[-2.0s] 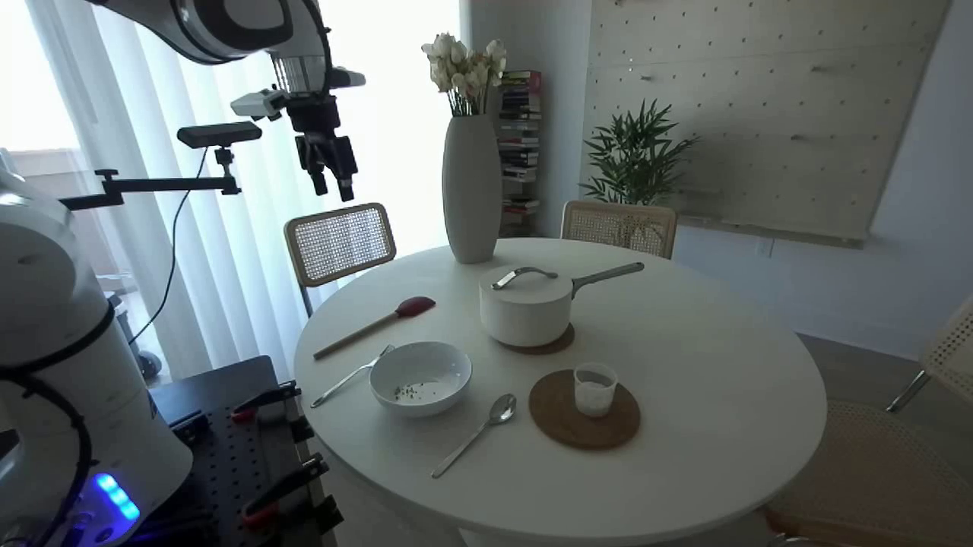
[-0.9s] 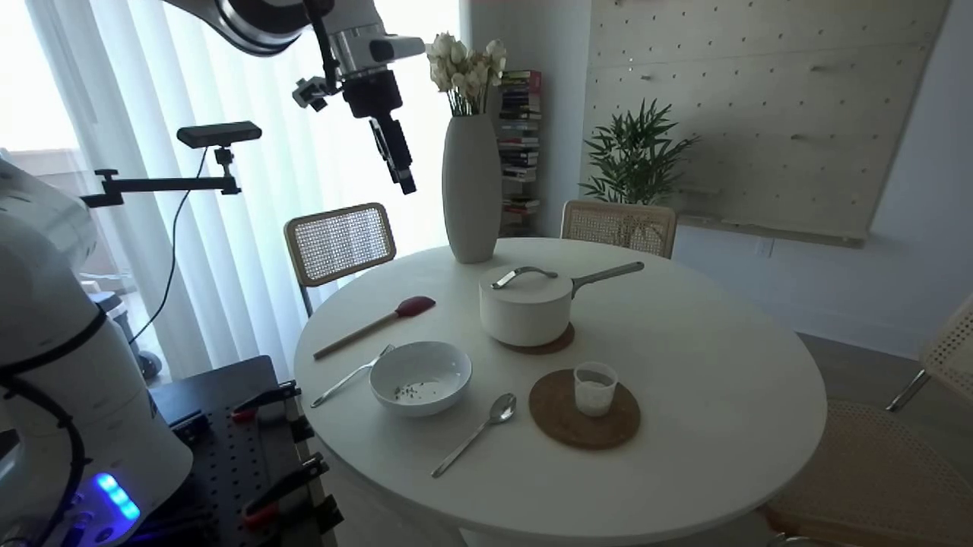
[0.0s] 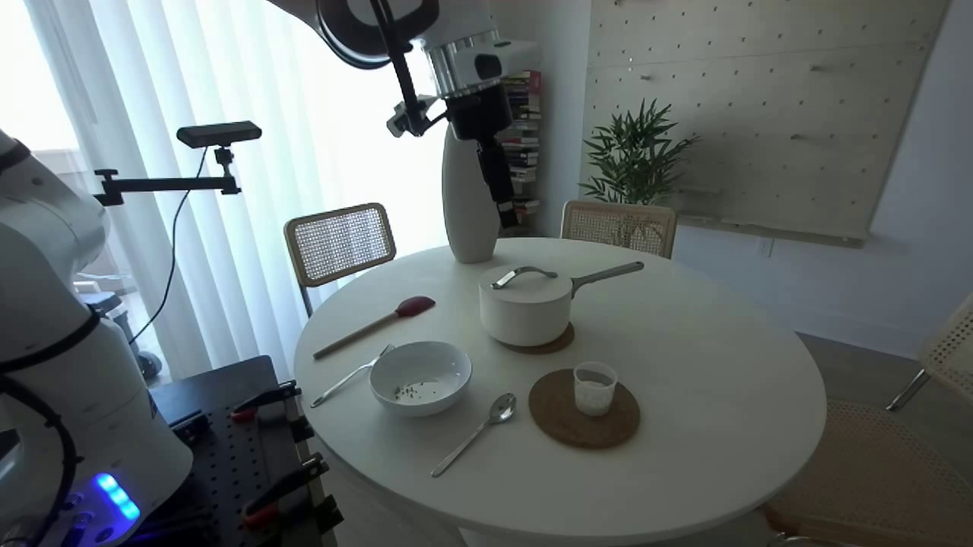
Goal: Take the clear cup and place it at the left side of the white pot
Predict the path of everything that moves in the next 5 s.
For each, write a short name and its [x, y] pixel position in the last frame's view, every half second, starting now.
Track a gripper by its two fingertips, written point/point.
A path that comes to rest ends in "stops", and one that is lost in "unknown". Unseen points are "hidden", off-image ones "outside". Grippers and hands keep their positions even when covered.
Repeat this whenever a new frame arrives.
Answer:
gripper: [513, 225]/[504, 205] [542, 266]/[536, 239] [576, 305]/[571, 272] [604, 340]/[594, 304] [606, 365]/[594, 329] [601, 385]/[590, 348] [599, 403]/[588, 364] [601, 410]/[591, 372] [598, 419]/[591, 391] [601, 414]/[596, 395] [603, 402]/[603, 400]

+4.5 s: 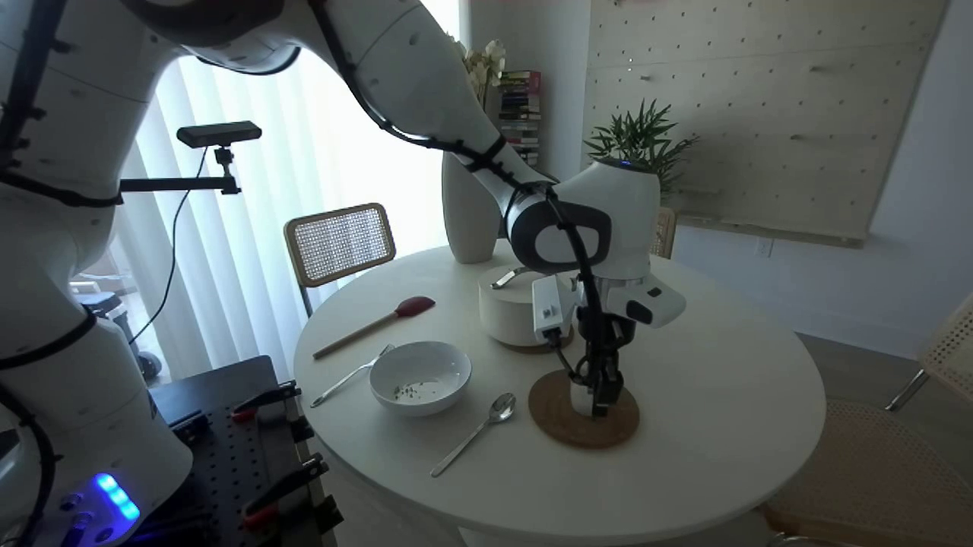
clear plastic cup: [591, 392] [596, 398] [601, 391] [589, 347] [574, 302] [532, 258] [489, 235] [459, 220] [462, 222] [466, 239] [463, 249]
gripper: [601, 415]/[595, 394] [603, 402]/[603, 400] [607, 391]/[606, 389] [605, 346]/[604, 344] [582, 295]/[581, 294] [535, 245]/[535, 244] [486, 221]/[485, 220] [461, 210]/[460, 209] [469, 215]/[468, 214] [474, 234]/[473, 234] [470, 246]/[469, 245]

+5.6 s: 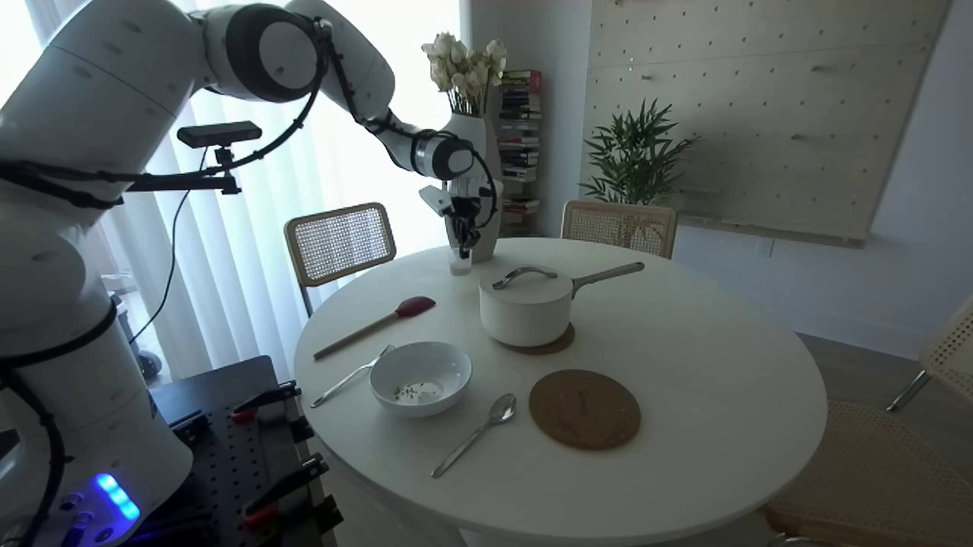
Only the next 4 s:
clear plastic cup: [459, 261] [455, 273] [457, 283] stops
gripper: [466, 257]/[465, 256] [462, 268]/[461, 267] [462, 276]/[461, 275] [465, 281]/[462, 278] [469, 279]/[458, 267] [472, 258]/[459, 245] [455, 245]/[447, 232] [432, 243]/[428, 229] [427, 242]/[424, 228]

